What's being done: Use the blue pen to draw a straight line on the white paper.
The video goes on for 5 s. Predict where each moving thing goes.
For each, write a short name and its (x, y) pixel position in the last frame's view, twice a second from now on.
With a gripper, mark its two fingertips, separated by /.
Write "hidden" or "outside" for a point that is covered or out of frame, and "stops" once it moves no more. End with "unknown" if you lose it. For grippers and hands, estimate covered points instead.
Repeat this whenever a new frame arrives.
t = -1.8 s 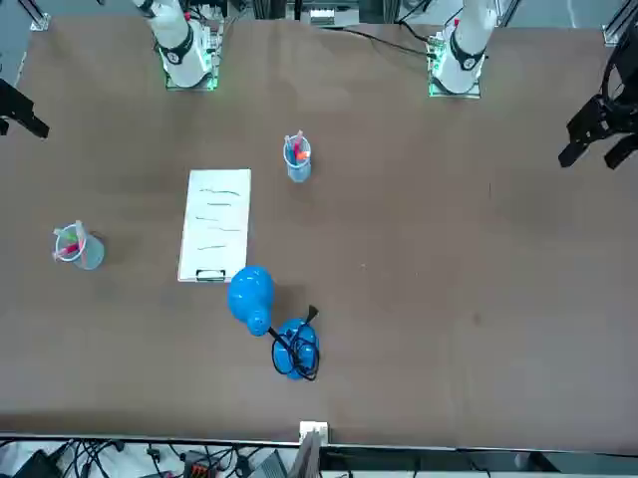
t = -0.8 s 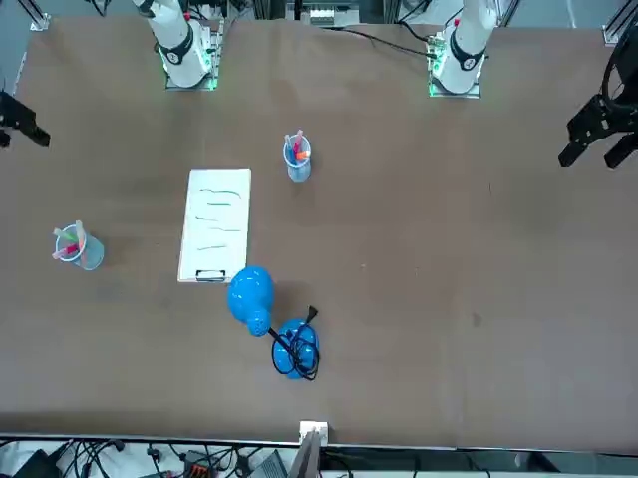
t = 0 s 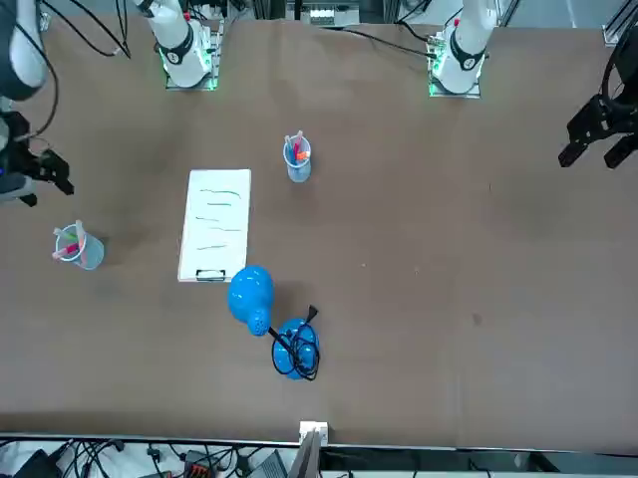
left gripper: (71, 192)/(34, 204) (79, 198)/(44, 214) (78, 207)/(46, 225) (78, 213)/(48, 232) (83, 217)/(55, 235) (93, 218)/(68, 236) (93, 220)/(69, 237) (93, 222)/(70, 239) (93, 224)/(71, 240) (91, 226)/(71, 240) (88, 229)/(72, 240)

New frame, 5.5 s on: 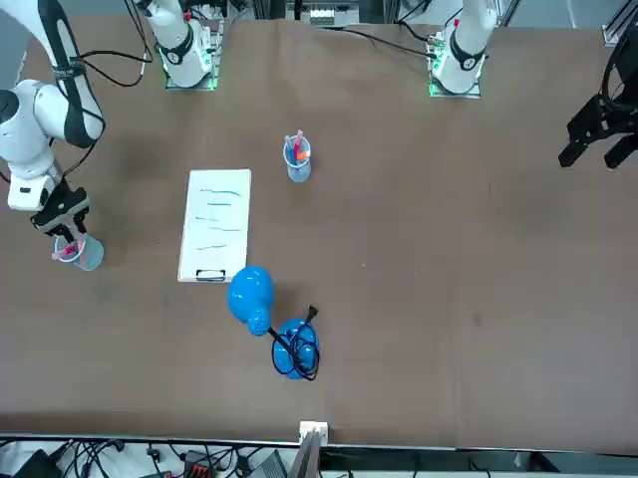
blue pen: (80, 243) (80, 244) (80, 244) (80, 244) (77, 245) (67, 243) (40, 234) (47, 222) (94, 210) (138, 209) (164, 216)
pink pen: (67, 251) (67, 251) (67, 251) (67, 251) hidden (59, 243) (55, 244) stops
orange pen: (82, 250) (82, 250) (82, 250) (82, 250) (79, 250) (74, 249) (69, 248) stops
left gripper: (84, 232)/(72, 241) (82, 233)/(70, 242) (82, 233)/(70, 242) (84, 233)/(72, 243) (80, 235)/(69, 243) (67, 234)/(56, 241) (40, 225)/(27, 233) (49, 217)/(34, 223) (95, 208)/(81, 212) (139, 208)/(125, 212) (165, 215)/(153, 219)

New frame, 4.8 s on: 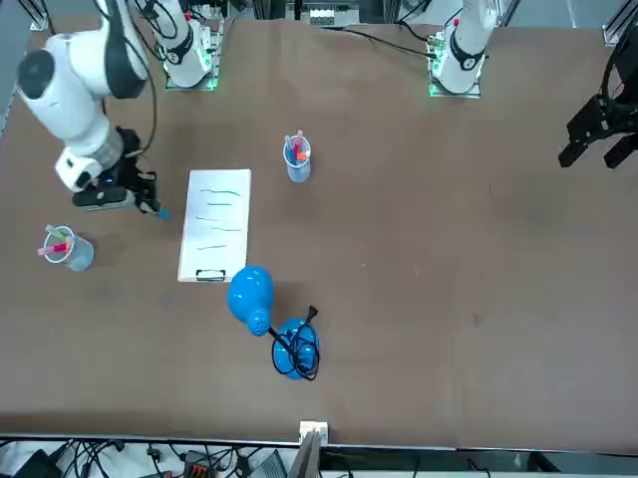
blue pen: (158, 210) (170, 222) (182, 234) (183, 243) (184, 247) (192, 247) (201, 247) (209, 246) (211, 245) (193, 239) (146, 236)
left gripper: (158, 209)/(146, 213) (172, 221)/(160, 225) (185, 233)/(174, 236) (186, 242)/(174, 245) (187, 246)/(175, 249) (195, 246)/(183, 249) (204, 246)/(193, 247) (212, 245)/(201, 246) (214, 243)/(203, 244) (195, 238)/(183, 239) (148, 236)/(135, 237)

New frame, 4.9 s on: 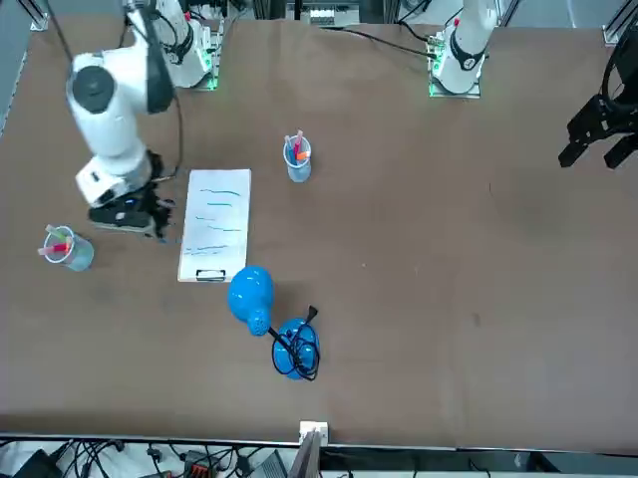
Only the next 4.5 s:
blue pen: (159, 237) (105, 233) (58, 221) (43, 221) (39, 231) (41, 238) (50, 243) (63, 248) stops
left gripper: (161, 237)/(149, 237) (108, 232)/(94, 235) (61, 219)/(45, 224) (44, 217)/(29, 223) (38, 226)/(23, 233) (39, 234)/(23, 241) (41, 231)/(17, 241) (36, 225)/(0, 238) (16, 201)/(0, 209) (36, 166)/(0, 169)

